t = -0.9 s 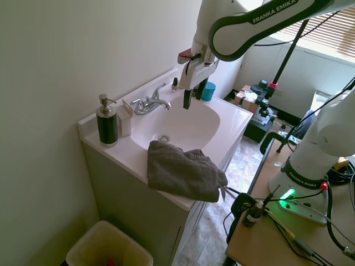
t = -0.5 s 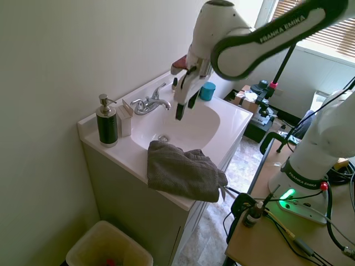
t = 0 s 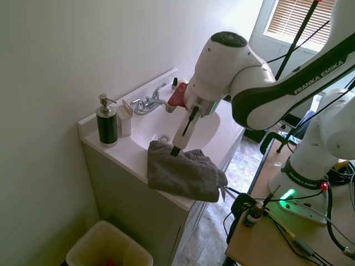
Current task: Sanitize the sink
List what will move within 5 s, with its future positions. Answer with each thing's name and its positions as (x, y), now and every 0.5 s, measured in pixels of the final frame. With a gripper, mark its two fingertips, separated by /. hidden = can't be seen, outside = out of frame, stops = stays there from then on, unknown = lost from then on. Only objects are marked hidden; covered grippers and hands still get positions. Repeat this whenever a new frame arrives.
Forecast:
gray towel: (184, 172) (185, 172) (186, 172) (189, 168) (185, 161) (182, 151) (190, 142) (197, 129) (196, 126) (189, 128) (180, 135)
gripper: (185, 133)/(176, 151) (189, 156)/(180, 174) (189, 159)/(180, 176) (189, 160)/(183, 168) (184, 154)/(179, 157) (178, 154)/(173, 156) (189, 147)/(185, 150) (199, 130)/(196, 133) (196, 124)/(194, 127) (188, 127)/(186, 131) (181, 133)/(178, 136)

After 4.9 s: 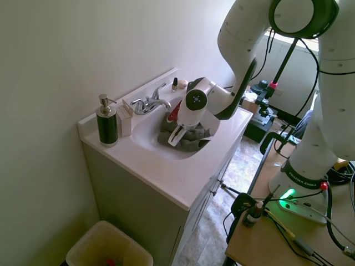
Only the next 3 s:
gray towel: (182, 134) (170, 143) (168, 146) (165, 146) (159, 146) (163, 151) (179, 172)
gripper: (182, 132)/(180, 135) (171, 143)/(167, 146) (167, 150)/(162, 152) (166, 153)/(161, 154) (158, 153)/(153, 153) (162, 152)/(157, 152) (178, 164)/(175, 167)

